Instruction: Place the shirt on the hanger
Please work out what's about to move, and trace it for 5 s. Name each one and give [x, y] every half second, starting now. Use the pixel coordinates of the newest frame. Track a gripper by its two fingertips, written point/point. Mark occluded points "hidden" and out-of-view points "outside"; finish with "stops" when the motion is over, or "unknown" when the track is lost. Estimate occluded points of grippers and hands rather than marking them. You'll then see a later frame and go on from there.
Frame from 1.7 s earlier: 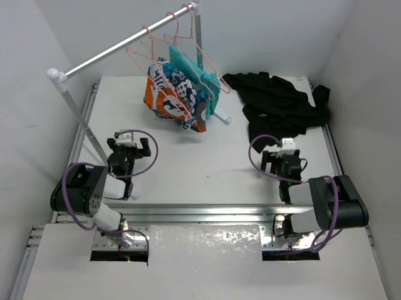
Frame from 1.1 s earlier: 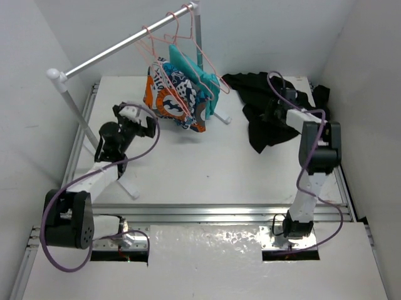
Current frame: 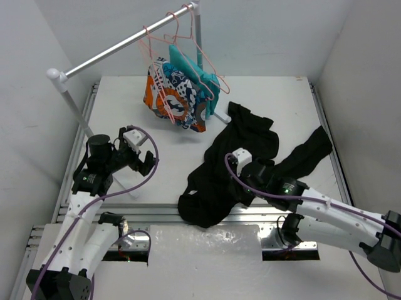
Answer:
black shirt: [242, 166] [242, 166] [242, 165] [242, 162] [239, 158] [237, 160] [237, 160] [227, 159] [216, 159] [212, 163] [212, 164]
pink wire hanger: [157, 76] [157, 76] [158, 76] [157, 75] [157, 74] [157, 72] [158, 72] [157, 72] [156, 71] [157, 71] [155, 66]
robot's left gripper: [142, 145]/[158, 159] [143, 151]/[157, 164] [142, 150]/[156, 164] [144, 151]/[158, 165] [168, 141]/[179, 160] [170, 140]/[181, 159] [179, 160]/[179, 162] [146, 122]/[146, 122] [144, 143]/[144, 143] [148, 148]/[148, 148] [150, 149]/[150, 149]
robot's right gripper: [229, 188]/[234, 185] [214, 189]/[227, 178] [199, 193]/[205, 187] [200, 185]/[200, 185] [188, 140]/[188, 140] [193, 146]/[193, 146] [195, 148]/[195, 148] [197, 144]/[197, 144] [202, 157]/[211, 149] [179, 116]/[187, 99] [157, 77]/[168, 64]

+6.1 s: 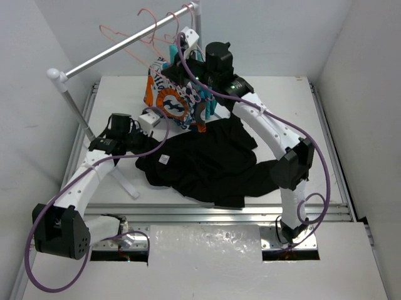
pink wire hanger: [152, 55] [177, 82] [205, 119] [213, 156] [201, 171] [197, 161] [188, 158] [183, 161] [183, 163] stops
robot's left gripper: [151, 149]/[151, 149] [151, 147]/[151, 147] [149, 143]/[149, 143] [150, 134]/[150, 134] [150, 136]/[150, 136] [149, 136]/[149, 136] [154, 130]/[154, 130] [166, 137]/[166, 137] [171, 145]/[174, 151] [156, 142]/[164, 161] [151, 146]/[160, 163]
robot's right gripper: [162, 71]/[162, 71] [186, 106]/[186, 106] [223, 133]/[223, 133] [221, 179]/[221, 179] [213, 181]/[213, 181] [210, 167]/[210, 167] [199, 172]/[199, 172] [193, 164]/[193, 164] [193, 165]/[193, 165] [193, 173]/[193, 173] [193, 174]/[193, 174]

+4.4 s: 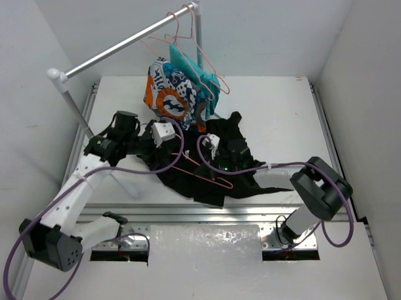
black shirt: [212, 163] [212, 163] [212, 163] [208, 168] [205, 169] [202, 168] [202, 167] [202, 167] [203, 165] [209, 167] [209, 167]
pink wire hanger: [183, 164] [182, 164] [184, 164] [178, 164] [178, 157] [178, 142] [177, 139] [176, 135] [178, 140] [175, 159] [174, 151]
robot's left gripper: [162, 146]/[170, 163] [146, 147]/[156, 164] [165, 151]/[167, 159] [169, 155]/[169, 155] [163, 150]/[163, 150] [163, 142]/[163, 142] [162, 140]/[162, 140] [163, 136]/[163, 136] [162, 141]/[162, 141] [157, 157]/[157, 157] [149, 145]/[149, 145]
robot's right gripper: [194, 172]/[194, 172] [193, 173]/[193, 173] [194, 173]/[194, 173] [189, 163]/[189, 163] [201, 155]/[216, 141] [201, 174]/[209, 169] [182, 172]/[193, 170] [179, 168]/[189, 167] [213, 165]/[213, 165] [226, 153]/[226, 153] [226, 149]/[226, 149]

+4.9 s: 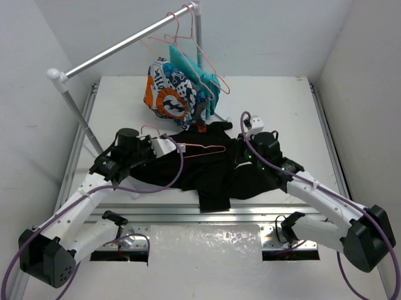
black shirt: [209, 167] [208, 168] [206, 170] [206, 172] [206, 173] [206, 173] [207, 173] [208, 174] [209, 174] [209, 174] [214, 174]
pink wire hanger: [174, 152] [175, 150] [178, 157] [183, 159] [186, 160] [189, 162] [190, 164] [191, 166] [194, 171] [195, 170] [211, 163]
robot's left gripper: [152, 148]/[152, 148] [151, 144]/[151, 144] [163, 158]/[163, 158] [169, 163]/[169, 163] [174, 160]/[174, 160] [177, 160]/[177, 160] [180, 162]/[180, 162] [181, 164]/[181, 164] [182, 165]/[182, 165] [185, 164]/[185, 164] [177, 154]/[177, 157]
robot's right gripper: [227, 149]/[227, 149] [215, 151]/[215, 151] [199, 163]/[199, 163] [193, 170]/[193, 170] [200, 200]/[205, 185] [206, 173]/[208, 169] [197, 162]/[199, 156] [195, 165]/[196, 159] [196, 163]/[196, 163] [195, 164]/[195, 164] [213, 156]/[213, 156]

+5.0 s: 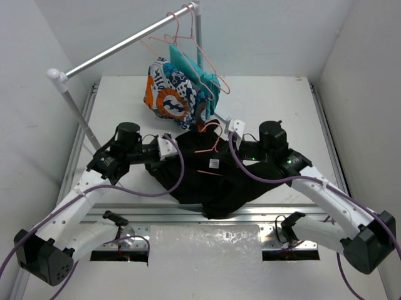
black shirt: [214, 174] [215, 174] [212, 171] [210, 173] [208, 172] stops
pink wire hanger: [212, 163] [214, 162] [200, 153] [194, 158] [190, 156] [189, 148] [188, 144] [186, 144] [185, 147] [185, 159] [186, 161]
robot's left gripper: [177, 154]/[177, 157] [173, 151]/[176, 162] [174, 135]/[178, 151] [185, 140]/[187, 153] [188, 150]/[188, 150] [182, 141]/[182, 141] [181, 140]/[181, 140] [180, 139]/[180, 139] [179, 140]/[179, 140] [181, 152]/[181, 152] [182, 154]/[182, 154]
robot's right gripper: [213, 156]/[213, 156] [217, 155]/[217, 155] [202, 145]/[202, 145] [195, 153]/[195, 153] [192, 156]/[196, 143] [207, 136]/[222, 126] [206, 141]/[209, 140] [203, 150]/[203, 150] [198, 175]/[210, 159] [215, 156]/[228, 135] [204, 169]/[208, 155]

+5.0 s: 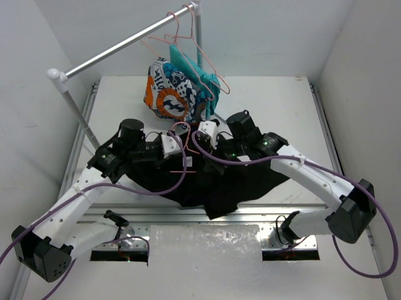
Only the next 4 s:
black shirt: [207, 172] [207, 171] [203, 168] [177, 138] [170, 127] [172, 125] [170, 127] stops
pink wire hanger: [186, 161] [187, 159] [180, 141] [145, 89] [137, 73] [140, 74] [143, 78] stops
robot's left gripper: [182, 154]/[182, 154] [179, 144]/[184, 160] [155, 123]/[172, 146] [139, 151]/[154, 173] [145, 162]/[158, 184] [145, 164]/[158, 185] [144, 165]/[158, 185] [141, 165]/[156, 183] [136, 164]/[153, 178]
robot's right gripper: [204, 168]/[208, 155] [203, 161]/[203, 161] [201, 149]/[201, 148] [165, 94]/[165, 93] [154, 82]/[155, 82] [155, 85]/[156, 85] [163, 107]/[180, 88] [220, 160]/[238, 147] [251, 173]/[271, 174]

